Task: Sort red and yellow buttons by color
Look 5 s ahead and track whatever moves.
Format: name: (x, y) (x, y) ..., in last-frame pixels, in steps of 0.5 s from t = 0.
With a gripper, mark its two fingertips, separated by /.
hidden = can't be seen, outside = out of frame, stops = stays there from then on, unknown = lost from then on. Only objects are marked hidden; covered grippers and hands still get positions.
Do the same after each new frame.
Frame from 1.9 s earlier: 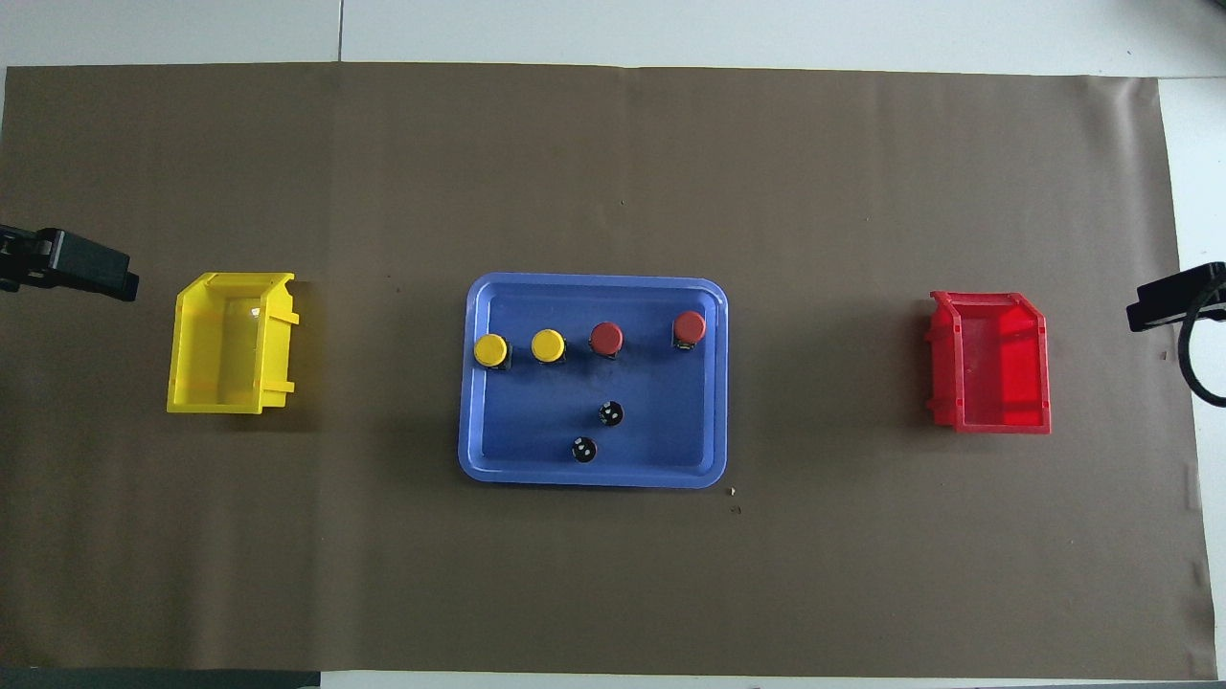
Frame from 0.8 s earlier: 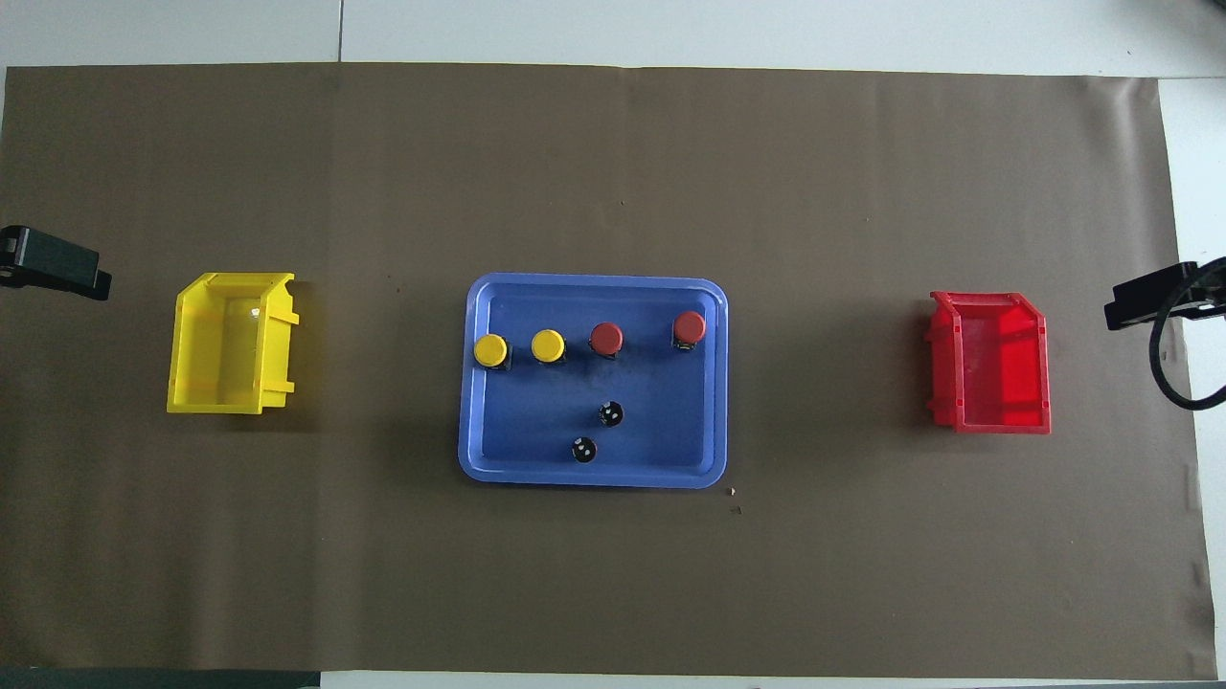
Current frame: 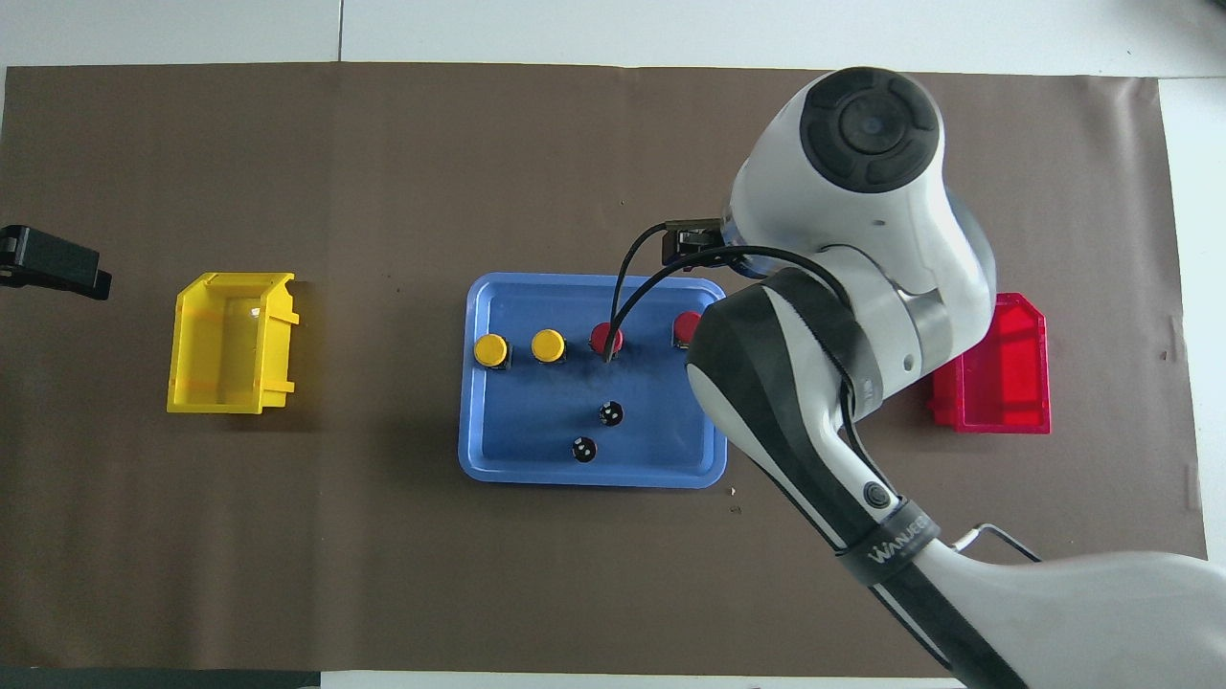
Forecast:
red push button: (688, 329) (688, 329) hidden (693, 325) (872, 341) (1007, 357) (996, 382) (991, 397) hidden hidden hidden
yellow push button: (492, 352) (492, 352) (492, 352) (492, 352) (492, 352) (492, 352) (492, 352) (492, 352) (454, 345) (396, 334) (283, 332)
robot's left gripper: (94, 284)/outside (94, 284)/outside (94, 284)/outside (94, 284)/outside (95, 286)/outside (233, 300)/(132, 303) (475, 342)/(406, 350) (508, 339)/(449, 348) (500, 344)/(470, 350) (418, 321)/(382, 325) (213, 300)/(177, 300)
robot's right gripper: (765, 266)/(683, 265) (727, 302)/(656, 302) (716, 322)/(658, 323) (714, 313)/(683, 314) (957, 284)/(919, 291) (1037, 345)/(1005, 354) (1023, 372)/(992, 381) (1011, 389)/(981, 398) (1054, 362)/(1000, 381) (974, 285)/(889, 302) (687, 288)/(603, 288)

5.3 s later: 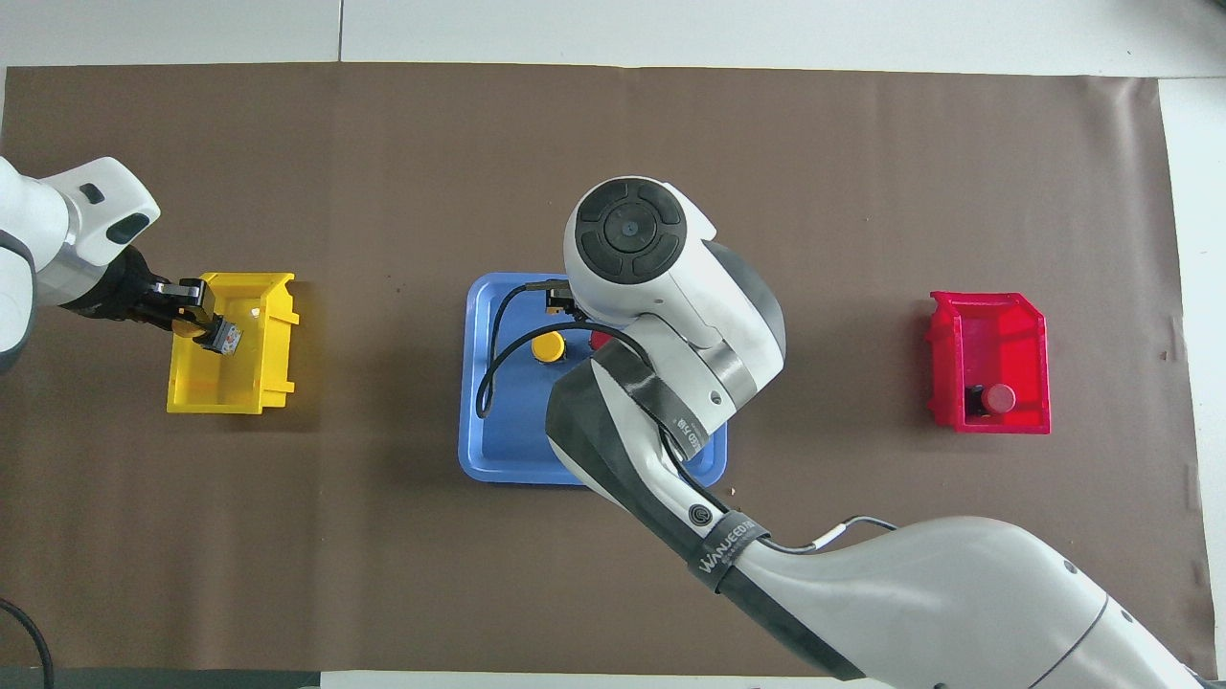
red push button: (605, 339) hidden hidden hidden hidden (1009, 311) (989, 335) stops
yellow push button: (209, 331) (224, 370) stops
yellow push button: (548, 346) (548, 346) (548, 346) (548, 346) (548, 346) (548, 346) (549, 346) (503, 312) (314, 279) (200, 282) (225, 315)
robot's left gripper: (203, 320)/(169, 320) (217, 362)/(185, 361) (232, 362)/(179, 360) (190, 304)/(101, 299) (509, 323)/(432, 333) (563, 342)/(496, 354) (559, 338)/(516, 348) (522, 310)/(491, 318) (244, 249)/(208, 251) (201, 275)/(168, 276) (220, 307)/(187, 308)
robot's right gripper: (654, 305)/(579, 305) (641, 329)/(584, 330) (631, 334)/(594, 335) (704, 295)/(671, 299) (1021, 274)/(983, 287) (1046, 294)/(1014, 307) (1009, 319)/(979, 330) (1000, 328)/(971, 340) (1010, 333)/(974, 347) (1074, 306)/(1001, 335) outside/(1126, 309)

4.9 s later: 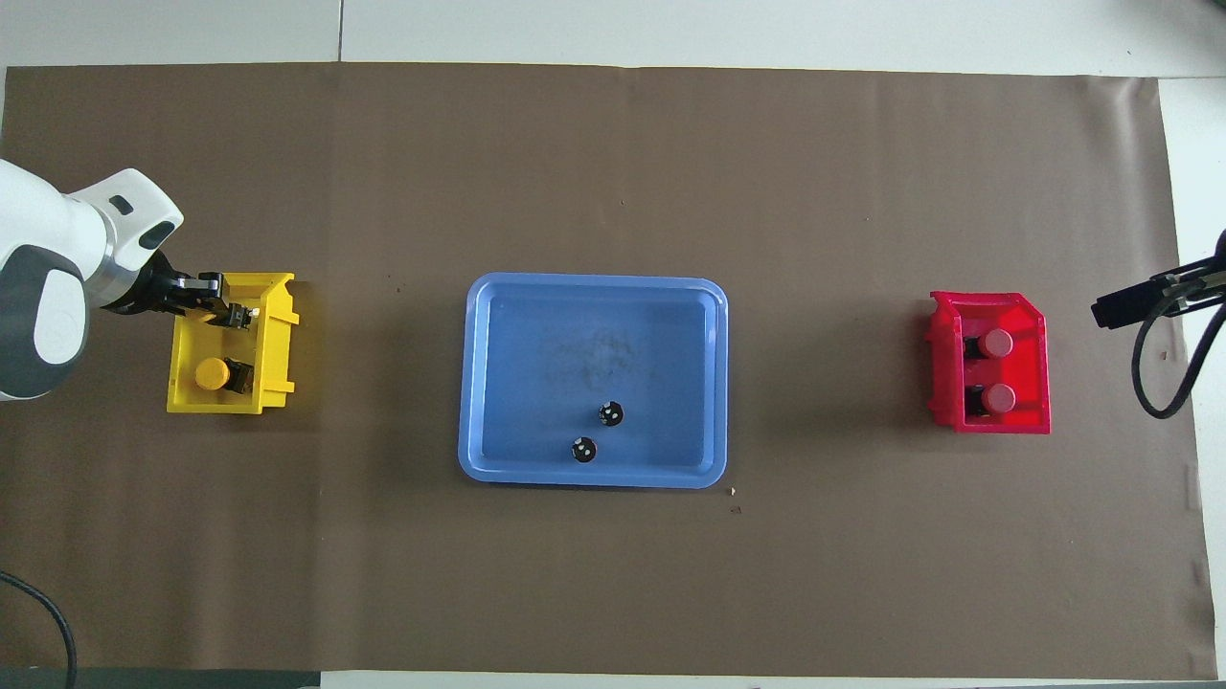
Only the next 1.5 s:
robot's left gripper: (216, 304)/(182, 305) (232, 311)/(193, 312) (193, 278)/(107, 276) (124, 279)/(19, 272)
robot's right gripper: (1199, 285)/(1103, 313) outside/(1148, 304) outside/(1148, 305) outside/(1147, 309)

